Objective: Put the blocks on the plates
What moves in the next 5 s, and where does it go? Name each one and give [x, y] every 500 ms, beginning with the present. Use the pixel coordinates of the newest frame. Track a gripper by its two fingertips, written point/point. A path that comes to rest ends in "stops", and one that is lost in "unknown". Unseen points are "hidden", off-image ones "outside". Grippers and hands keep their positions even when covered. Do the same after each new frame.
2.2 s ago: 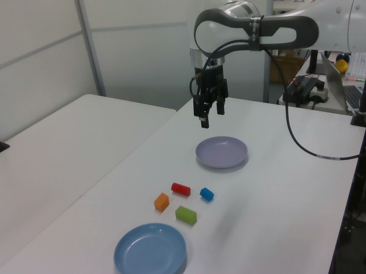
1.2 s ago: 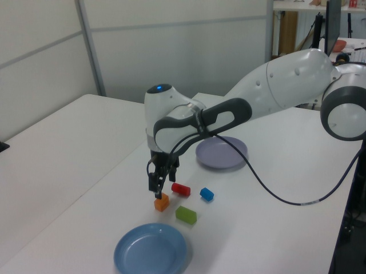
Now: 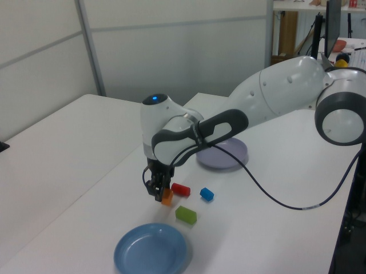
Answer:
orange block: [167, 197] [158, 215] [150, 230] [145, 239] stops
green block: [186, 215] [186, 215] [186, 215] [186, 215] [186, 215] [186, 215] [186, 215] [187, 214] [183, 210] [167, 226] [165, 239]
gripper: [167, 190]/[159, 200] [157, 206]/[150, 217] [148, 221]/[140, 234] [147, 219]/[134, 242] [170, 177]/[155, 195] [194, 188]/[180, 207] [194, 196]/[180, 215] [191, 206]/[183, 218] [185, 202]/[180, 209] [165, 223]/[160, 232] [170, 227]/[161, 246]

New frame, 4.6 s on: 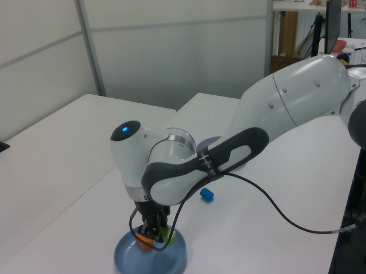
green block: [166, 234] [165, 240] stops
red cylinder block: hidden [181, 189] [181, 189] [181, 189] [184, 188] [190, 168] [207, 157] [213, 156] [211, 160] stops
gripper: [165, 230]/[160, 239] [170, 224]/[160, 244] [189, 173]/[174, 191] [191, 179]/[176, 193] [186, 186]/[180, 192] [191, 166]/[185, 172] [215, 146]/[209, 151] [217, 155]/[210, 162] [215, 145]/[200, 156] [210, 175]/[195, 190] [210, 192]/[200, 203]

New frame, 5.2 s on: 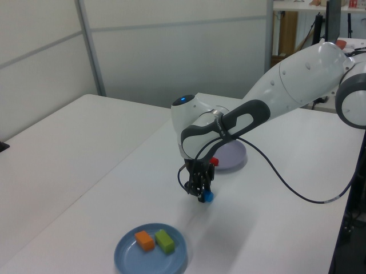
blue block: [208, 195] [205, 163] [220, 147] [220, 151] [217, 155] stops
gripper: [208, 194]/[202, 201] [206, 162]/[199, 168] [221, 147]/[215, 152] [222, 146]/[215, 152] [219, 143]/[205, 154] [201, 143]/[184, 155] [205, 129]/[188, 143] [225, 111]/[210, 126] [227, 105]/[211, 119] [231, 95]/[212, 107] [232, 95]/[212, 105]

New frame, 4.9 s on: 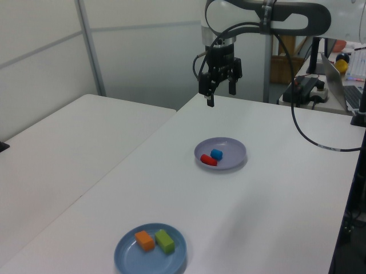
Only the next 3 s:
gripper: [232, 95]/[212, 106] [232, 94]/[212, 105] [232, 95]/[212, 105] [222, 101]/[204, 111] [215, 106]/[198, 115] stops

